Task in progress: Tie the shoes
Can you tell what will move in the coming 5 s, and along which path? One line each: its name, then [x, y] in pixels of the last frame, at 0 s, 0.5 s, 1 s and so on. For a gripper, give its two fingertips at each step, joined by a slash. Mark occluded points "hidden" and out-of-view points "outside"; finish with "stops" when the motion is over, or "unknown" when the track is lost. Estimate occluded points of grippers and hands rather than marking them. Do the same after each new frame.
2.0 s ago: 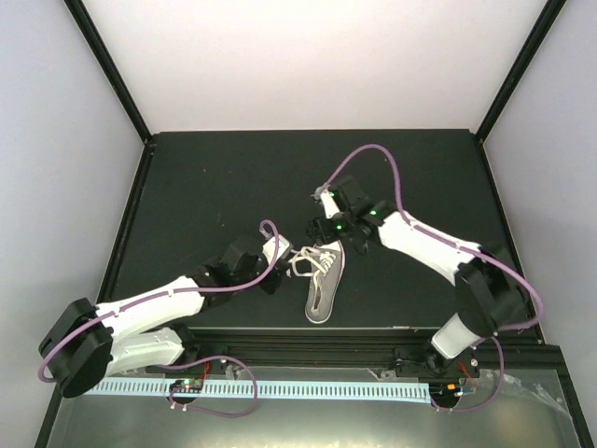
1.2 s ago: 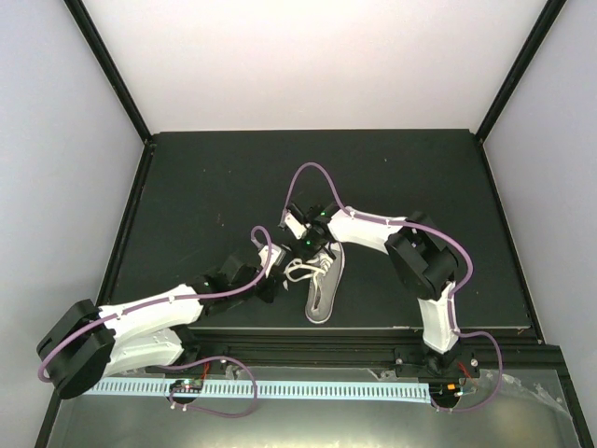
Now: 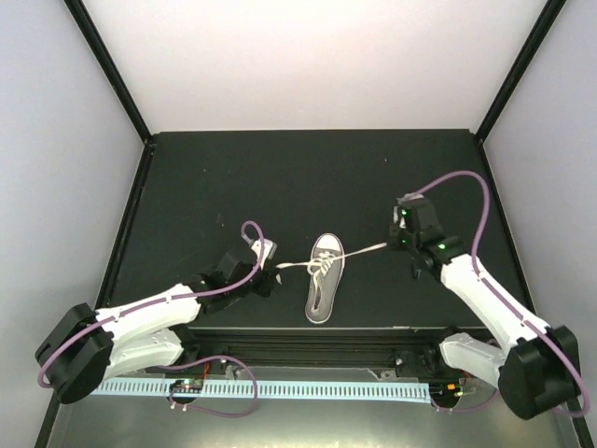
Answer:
white shoelace: [326, 261] [323, 265] [303, 296] [304, 297] [304, 298] [304, 297] [304, 297] [304, 296] [308, 287] stops
left gripper: [277, 267]/[277, 270] [284, 253]/[284, 256] [312, 242]/[312, 245] [315, 244]/[315, 247] [316, 244]/[315, 248] [309, 274]/[304, 285] [311, 292]/[305, 301] [309, 289]/[307, 293] [295, 280]/[294, 283] [289, 278]/[288, 281] [287, 280]/[286, 283]
right gripper: [387, 244]/[387, 246] [344, 243]/[355, 273] [276, 306]/[292, 322] [321, 245]/[331, 265] [314, 251]/[319, 261] [322, 247]/[324, 252] [327, 247]/[328, 250] [332, 246]/[333, 249] [364, 255]/[364, 258] [382, 261]/[382, 264] [385, 277]/[385, 280]

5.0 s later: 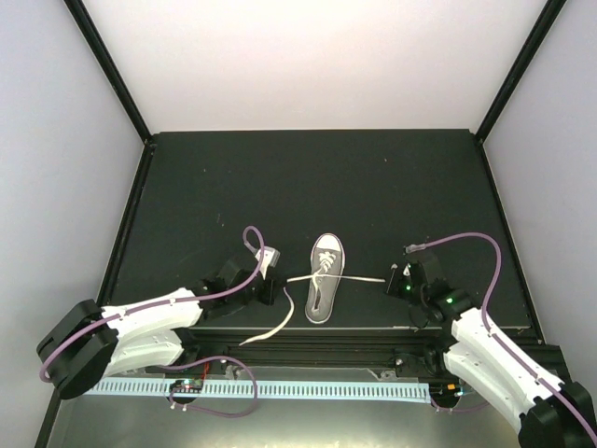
left gripper: [286, 280]/[285, 283] [310, 266]/[309, 269] [312, 265]/[312, 267] [313, 264]/[312, 267] [312, 264]/[312, 267] [311, 263]/[309, 267] [305, 261]/[303, 268] [306, 260]/[303, 269] [306, 258]/[303, 264] [293, 261]/[292, 265] [311, 287]/[310, 289]
right gripper: [385, 279]/[385, 282] [383, 255]/[383, 258] [327, 234]/[332, 245] [314, 249]/[317, 257] [317, 265]/[317, 269] stops

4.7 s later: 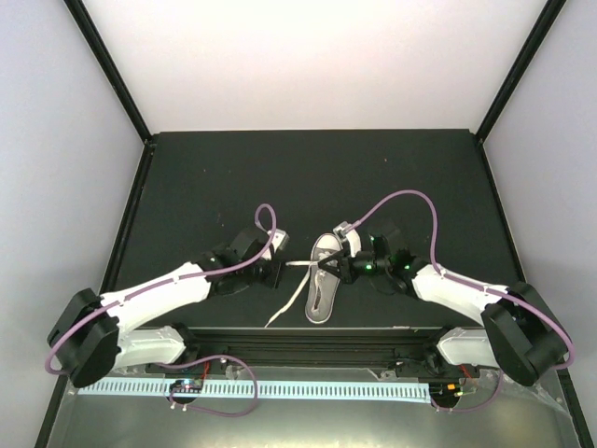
white shoelace: [307, 278] [317, 296] [317, 294] [317, 294] [317, 294] [317, 293] [317, 292] [317, 291] [317, 287] stops
left gripper: [286, 263]/[286, 266] [333, 308]/[331, 310] [300, 268]/[299, 281] [314, 263]/[313, 275] [316, 266]/[314, 273] [316, 263]/[315, 267] [314, 261]/[314, 265] [314, 265]/[314, 269] [312, 282]/[311, 286] [305, 297]/[303, 303] [303, 285]/[301, 295]
right gripper: [318, 262]/[318, 266] [318, 262]/[318, 266] [318, 262]/[318, 265] [317, 263]/[317, 267] [317, 263]/[317, 267] [325, 280]/[326, 288] [331, 307]/[334, 316] [329, 303]/[331, 307] [332, 285]/[333, 288] [332, 276]/[333, 279] [331, 278]/[332, 281]

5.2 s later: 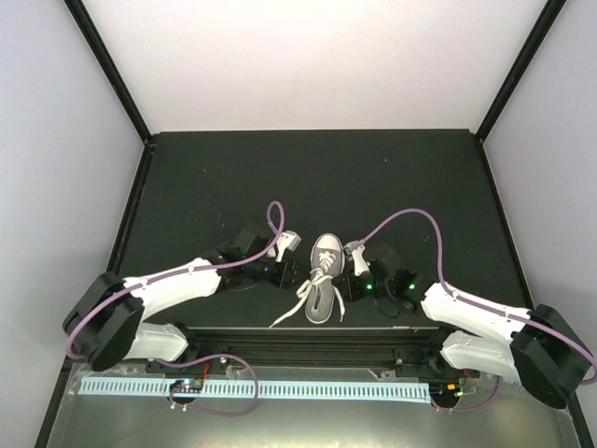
left gripper: [307, 272]/[304, 284] [310, 273]/[306, 285] [310, 270]/[307, 280] [311, 268]/[307, 278] [313, 271]/[310, 279] [315, 277]/[312, 282] [309, 271]/[307, 280] [310, 268]/[308, 277] [314, 264]/[311, 272] [315, 263]/[313, 270] [318, 264]/[316, 270]
right gripper: [331, 279]/[332, 282] [331, 279]/[332, 282] [325, 273]/[326, 275] stops

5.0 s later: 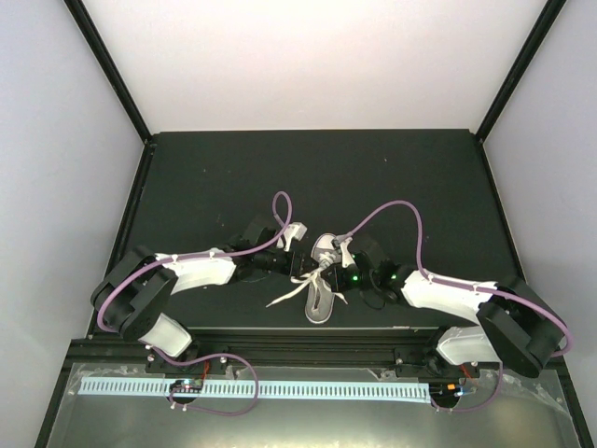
left gripper: [318, 264]/[316, 270] [320, 267]/[318, 271] [316, 270]/[314, 273] [311, 253]/[308, 265] [313, 258]/[309, 269] [316, 261]/[314, 267] [308, 255]/[306, 266] [309, 259]/[306, 269] [312, 261]/[309, 269] [315, 261]/[313, 267] [319, 265]/[317, 270]

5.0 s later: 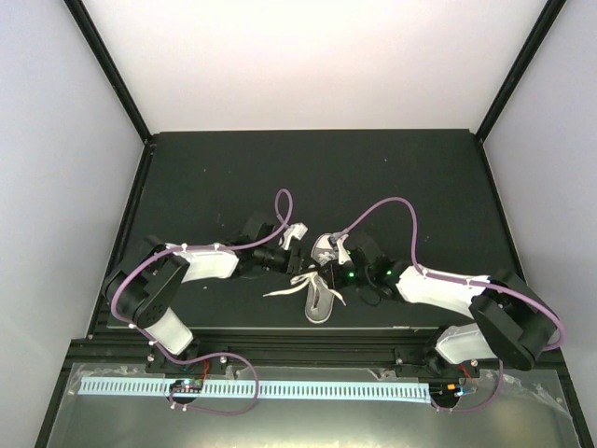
left gripper: [319, 265]/[317, 270] [313, 265]/[311, 270] [315, 274]/[313, 278] [312, 270]/[311, 274] [307, 271]/[305, 275] [307, 273]/[305, 278] [310, 277]/[308, 282] [307, 273]/[305, 280] [307, 270]/[306, 278] [314, 273]/[312, 278] [315, 273]/[313, 278]

